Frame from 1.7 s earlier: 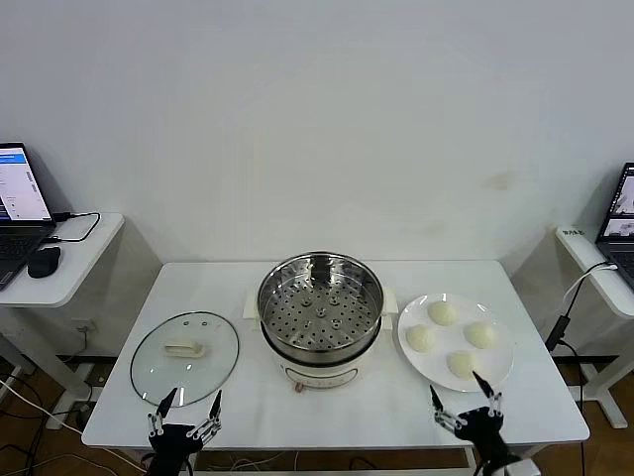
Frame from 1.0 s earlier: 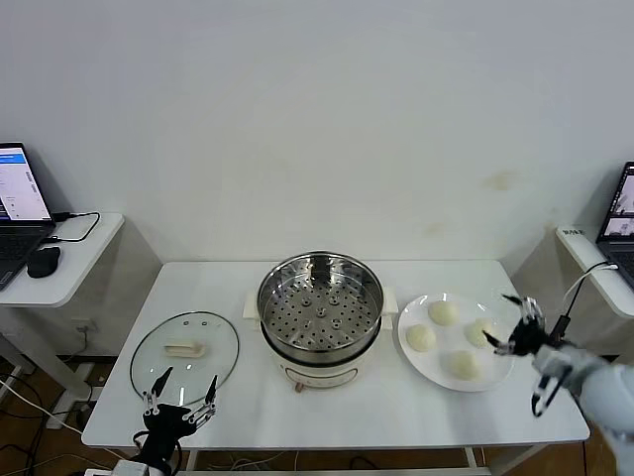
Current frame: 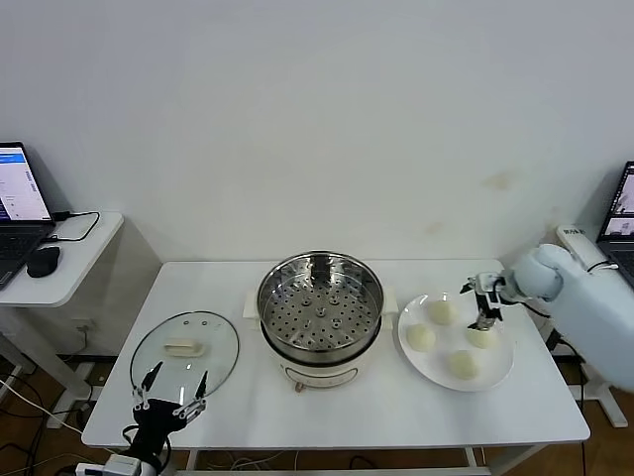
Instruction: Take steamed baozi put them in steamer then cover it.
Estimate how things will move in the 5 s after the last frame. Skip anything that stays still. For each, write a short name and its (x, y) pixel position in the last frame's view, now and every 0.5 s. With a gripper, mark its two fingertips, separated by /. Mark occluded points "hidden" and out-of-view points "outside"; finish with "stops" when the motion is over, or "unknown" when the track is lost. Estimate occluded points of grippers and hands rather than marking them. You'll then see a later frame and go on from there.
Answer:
white baozi: (443, 312) (443, 312) (443, 312) (442, 312) (445, 305) (447, 279) (414, 252) (356, 257) (325, 272) (320, 277) (318, 279)
robot's right gripper: (459, 296)/(465, 328) (452, 295)/(458, 325) (445, 297)/(449, 325) (444, 302)/(448, 324) (449, 298)/(451, 316) (454, 262)/(457, 282) (397, 234)/(403, 256) (333, 258)/(348, 277) (315, 269)/(334, 281) (310, 275)/(331, 283) (309, 259)/(340, 277)

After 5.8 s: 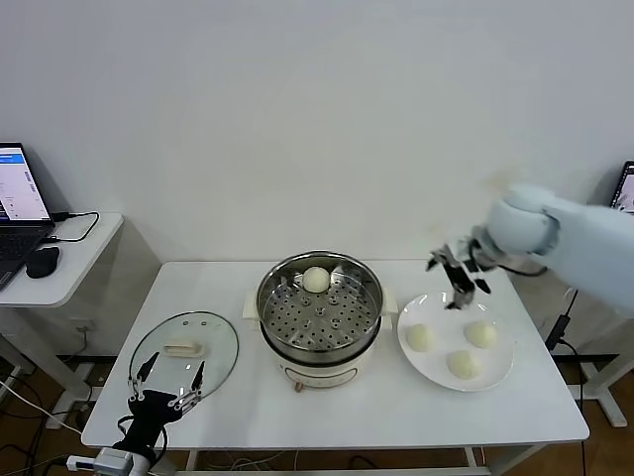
white baozi: (421, 337) (421, 337) (421, 337) (422, 334) (429, 318) (435, 301) (416, 292) (360, 293) (303, 294) (291, 296) (289, 298)
robot's left gripper: (158, 354)/(202, 364) (155, 356)/(200, 365) (149, 359)/(194, 367) (149, 358)/(194, 366) (149, 358)/(194, 365) (150, 355)/(195, 363) (150, 352)/(195, 360) (146, 350)/(192, 357) stops
robot's right gripper: (438, 282)/(451, 319) (452, 315)/(462, 351) (430, 321)/(439, 354) (420, 321)/(429, 352) (420, 328)/(426, 349) (437, 309)/(442, 331) (416, 255)/(419, 280) (342, 261)/(342, 286) (300, 283)/(300, 307) (292, 286)/(290, 310) (301, 277)/(299, 312)

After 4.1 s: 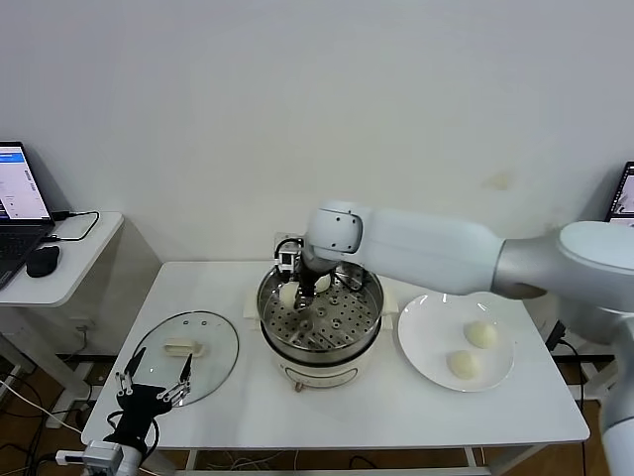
white baozi: (464, 364) (464, 364) (464, 364) (464, 364) (464, 364) (464, 364) (464, 364) (464, 362) (466, 328) (453, 292) (381, 263)
robot's right gripper: (298, 285)/(297, 309) (293, 285)/(291, 311) (308, 274)/(308, 309) (384, 273)/(392, 310) (456, 305)/(468, 342) (473, 338)/(487, 374) (468, 348)/(480, 383) (463, 352)/(471, 378) (470, 343)/(476, 365) (455, 273)/(460, 297) (371, 252)/(382, 275)

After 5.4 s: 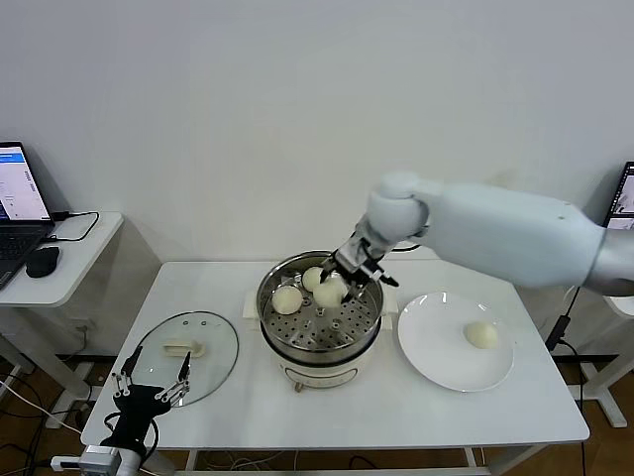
white baozi: (330, 292) (315, 319) (311, 330) stops
white baozi: (481, 334) (481, 334) (481, 334) (481, 334) (481, 334) (481, 334) (481, 334) (481, 334) (480, 330) (473, 305) (434, 272)
robot's right gripper: (323, 286)/(342, 305) (302, 321)/(326, 332) (295, 326)/(330, 337) (325, 283)/(360, 304) (430, 269)/(448, 304) (486, 302)/(497, 337) (495, 313)/(503, 346) (484, 320)/(490, 349) (480, 324)/(484, 347) (483, 303)/(487, 325) (440, 249)/(442, 274)

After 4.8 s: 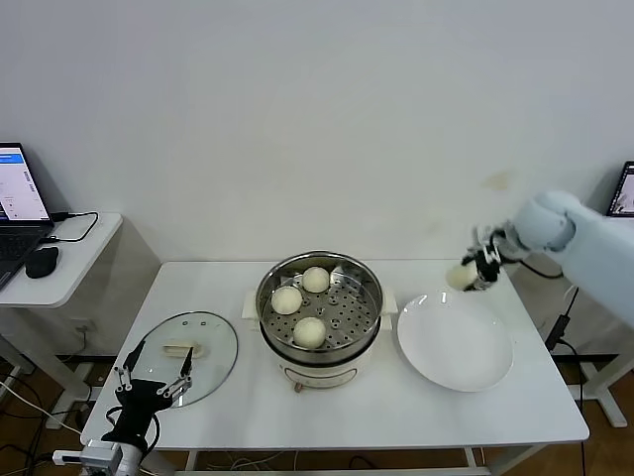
white baozi: (462, 277) (393, 266) (358, 273) (346, 292) (341, 302) stops
robot's left gripper: (144, 344)/(191, 350) (143, 340)/(191, 346) (141, 340)/(189, 346) (140, 338)/(188, 344) (139, 338)/(187, 344) (140, 335)/(187, 340) (143, 336)/(191, 341) (142, 343)/(189, 349) (139, 343)/(174, 364) (157, 346)/(171, 371) (167, 334)/(175, 358)
robot's right gripper: (464, 270)/(467, 293) (395, 245)/(396, 271) (353, 268)/(352, 293) (349, 288)/(347, 312) (349, 283)/(347, 315) (359, 268)/(354, 303) (378, 250)/(358, 283) (429, 247)/(394, 270) (522, 318)/(479, 324) (552, 356)/(507, 356) (564, 378)/(518, 375)

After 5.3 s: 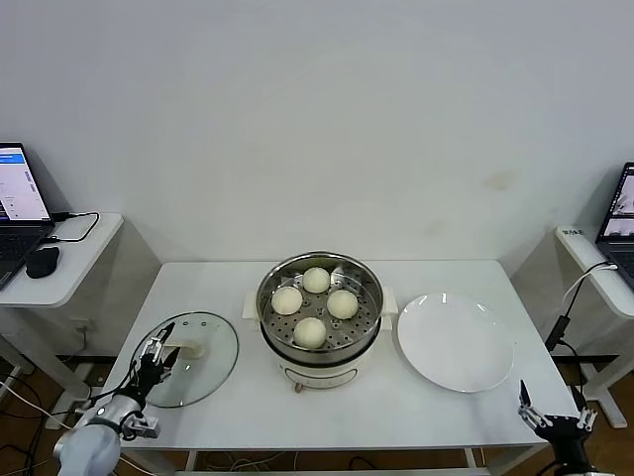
glass lid with cream handle: (184, 359) (182, 358) (180, 357) (178, 356) (198, 335) (218, 314) (249, 299) (296, 292) (316, 296) (320, 301) (321, 302)
robot's left gripper: (172, 324)/(178, 348) (171, 314)/(177, 338) (175, 317)/(178, 332) (175, 323)/(176, 325) (149, 303)/(151, 306) (166, 270)/(168, 273) (232, 258)/(234, 261) (279, 252)/(280, 255) (305, 253)/(305, 256) (312, 260)/(312, 263) (315, 263)/(315, 266)
robot's right gripper: (569, 384)/(522, 380) (569, 386)/(523, 382) (562, 388)/(517, 384) (558, 388)/(513, 385) (543, 382)/(498, 382) (524, 375)/(480, 377) (500, 370)/(458, 374) (482, 373)/(441, 379) (478, 377)/(437, 383) (474, 378)/(434, 384) (470, 379)/(430, 386)

